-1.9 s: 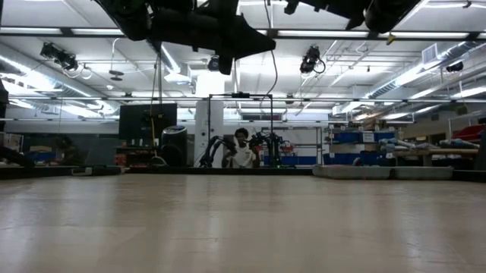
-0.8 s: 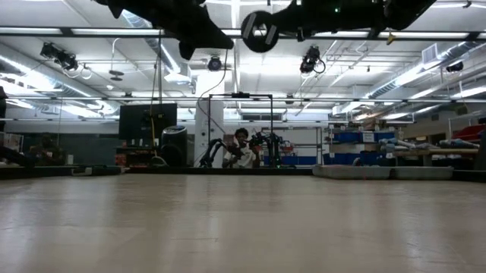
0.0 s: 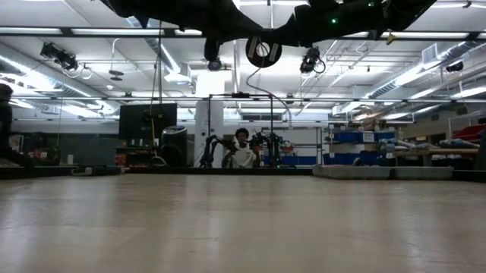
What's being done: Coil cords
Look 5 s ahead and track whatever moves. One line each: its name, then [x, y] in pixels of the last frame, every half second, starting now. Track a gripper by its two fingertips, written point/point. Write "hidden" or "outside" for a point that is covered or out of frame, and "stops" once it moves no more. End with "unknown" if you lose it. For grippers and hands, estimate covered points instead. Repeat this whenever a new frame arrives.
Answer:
black wire spool: [264, 49] [264, 51] [263, 48] [259, 43] [259, 36] [258, 34] [265, 28] [275, 18] [277, 13] stops
thin red cord: [260, 86] [283, 70] [286, 72] [295, 58] [276, 64] [280, 61] [289, 53] [300, 44] [306, 41] [308, 43] [304, 49]
robot's left gripper: [262, 29]/[262, 29] [266, 31]/[267, 28] [267, 25]/[268, 22] [278, 29]/[279, 26] [280, 52]/[281, 50] [271, 71]/[272, 69] [272, 72]/[273, 69] [282, 50]/[283, 47] [288, 52]/[290, 46] [300, 69]/[303, 63] [301, 70]/[301, 70]
robot's right gripper: [262, 39]/[262, 39] [261, 41]/[262, 41] [261, 37]/[261, 37] [258, 31]/[258, 31] [256, 27]/[256, 27] [255, 22]/[255, 22] [263, 20]/[263, 20] [277, 9]/[277, 9] outside stops

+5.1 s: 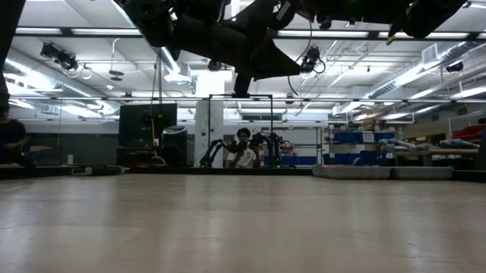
black wire spool: [277, 9] [277, 4] [281, 9] [297, 39] [299, 62] [281, 54] [266, 47] [266, 43] [267, 42] [270, 52] [271, 55]
thin red cord: [303, 50] [295, 46] [289, 57] [281, 66] [268, 59] [266, 51] [264, 47] [265, 57] [265, 66] [259, 69] [254, 72]
robot's left gripper: [300, 70]/[300, 70] [290, 66]/[290, 66] [282, 87]/[282, 87] [261, 95]/[261, 95] [260, 61]/[260, 61] [271, 35]/[271, 35] [272, 33]/[272, 33] [288, 48]/[288, 48] [269, 78]/[269, 78] [262, 82]/[263, 83] [257, 82]/[257, 83]
robot's right gripper: outside outside outside [296, 29]/[296, 29] [298, 58]/[298, 58] [278, 55]/[278, 55] [267, 32]/[267, 32] [269, 30]/[269, 30] [270, 28]/[271, 28] [273, 40]/[273, 40] [273, 45]/[273, 45]

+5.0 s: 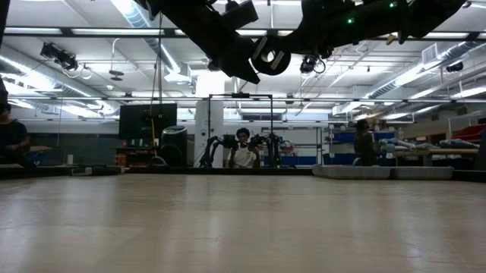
black wire spool: [271, 55] [272, 58] [274, 65] [281, 80] [286, 87] [280, 66] [278, 50] [278, 42] [277, 42] [277, 48] [278, 36]
thin red cord: [254, 72] [264, 61] [292, 76] [303, 96] [301, 112] [293, 98] [290, 86] [289, 79] [289, 79] [289, 83] [288, 75]
robot's left gripper: [257, 82]/[257, 83] [245, 73]/[247, 74] [251, 63]/[252, 64] [252, 55]/[253, 55] [259, 67]/[260, 66] [253, 66]/[254, 62] [255, 55]/[256, 51] [260, 39]/[261, 35] stops
robot's right gripper: [273, 45]/[273, 45] [273, 48]/[273, 48] [276, 56]/[276, 56] [280, 68]/[280, 68] [283, 78]/[283, 78] [280, 57]/[280, 57] [279, 42]/[279, 43] [280, 33]/[280, 33] [280, 32]/[280, 32] [279, 40]/[279, 40] [280, 29]/[280, 29]

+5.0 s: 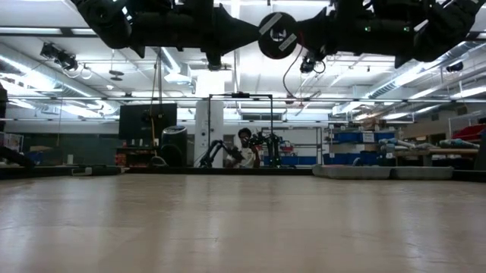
black wire spool: [278, 36] [273, 17] [271, 31] [264, 49] [263, 52] [263, 50] [263, 48] [264, 46] [264, 44] [265, 40] [263, 45]
thin red cord: [288, 75] [282, 55] [278, 71] [269, 84] [268, 84] [268, 81] [268, 79] [269, 77] [270, 75] [271, 70] [266, 65]
robot's left gripper: [260, 36]/[261, 31] [261, 30]/[262, 25] [261, 28]/[261, 28] [254, 49]/[254, 49] [252, 52]/[252, 52] [252, 50]/[252, 50] [253, 46]/[253, 46] [253, 46]/[253, 46] [253, 45]/[253, 45] [254, 40]/[254, 40] [254, 40]/[254, 40]
robot's right gripper: [280, 29]/[280, 29] [277, 9]/[277, 9] [272, 23]/[272, 24] [291, 50]/[293, 51] [296, 83]/[297, 84] [302, 88]/[303, 88] [302, 102]/[302, 99] [301, 89]/[300, 83] [300, 91]/[299, 85] [299, 92]/[298, 87] [296, 89]/[296, 89]

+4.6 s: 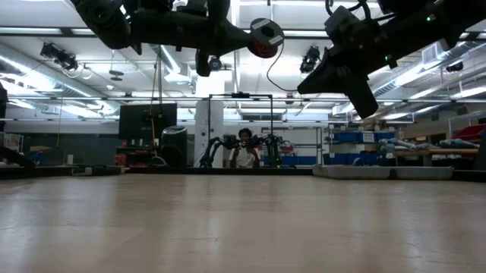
black wire spool: [265, 39] [263, 47] [260, 55] [258, 63] [262, 61] [264, 51] [264, 50] [262, 67] stops
thin red cord: [271, 69] [264, 64] [257, 58] [251, 53] [264, 59] [273, 60] [272, 52] [278, 58] [279, 63] stops
robot's left gripper: [254, 40]/[254, 40] [252, 41]/[253, 41] [248, 57]/[248, 57] [248, 60]/[249, 60] [252, 60]/[252, 60] [253, 51]/[253, 51] [253, 50]/[253, 50] [252, 63]/[252, 63] [251, 69]/[251, 69] stops
robot's right gripper: [299, 90]/[299, 88] [291, 86]/[291, 86] [261, 58]/[261, 57] [258, 36]/[258, 36] [282, 32]/[282, 32] [286, 70]/[287, 70] [261, 62]/[261, 62] [255, 46]/[255, 46] [259, 31]/[261, 31] [289, 39]/[290, 39] [297, 60]/[297, 55]

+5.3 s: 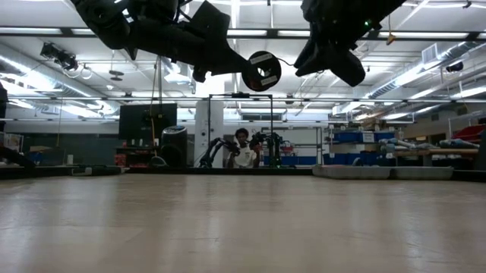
black wire spool: [261, 71] [262, 72] [264, 68] [265, 66] [266, 65] [266, 55] [265, 51] [263, 54] [262, 50] stops
thin red cord: [279, 63] [281, 63] [282, 60] [283, 58] [283, 58] [284, 57] [286, 62] [284, 69] [271, 64] [259, 60] [255, 53]
robot's left gripper: [252, 68]/[252, 68] [253, 68]/[254, 68] [255, 66]/[255, 66] [256, 62]/[256, 62] [256, 62]/[256, 62] [256, 60]/[256, 60] [257, 43]/[257, 43] [257, 44]/[257, 44] [254, 39]/[254, 39] [253, 36]/[253, 36] [253, 41]/[253, 41]
robot's right gripper: [297, 72]/[296, 66] [295, 54]/[294, 49] [300, 61]/[298, 57] [300, 62]/[300, 60] [299, 63]/[299, 61] [303, 71]/[303, 71] [302, 89]/[301, 89] [318, 99]/[318, 99] [300, 95]/[300, 95] [259, 86]/[259, 86] [245, 66]/[245, 66]

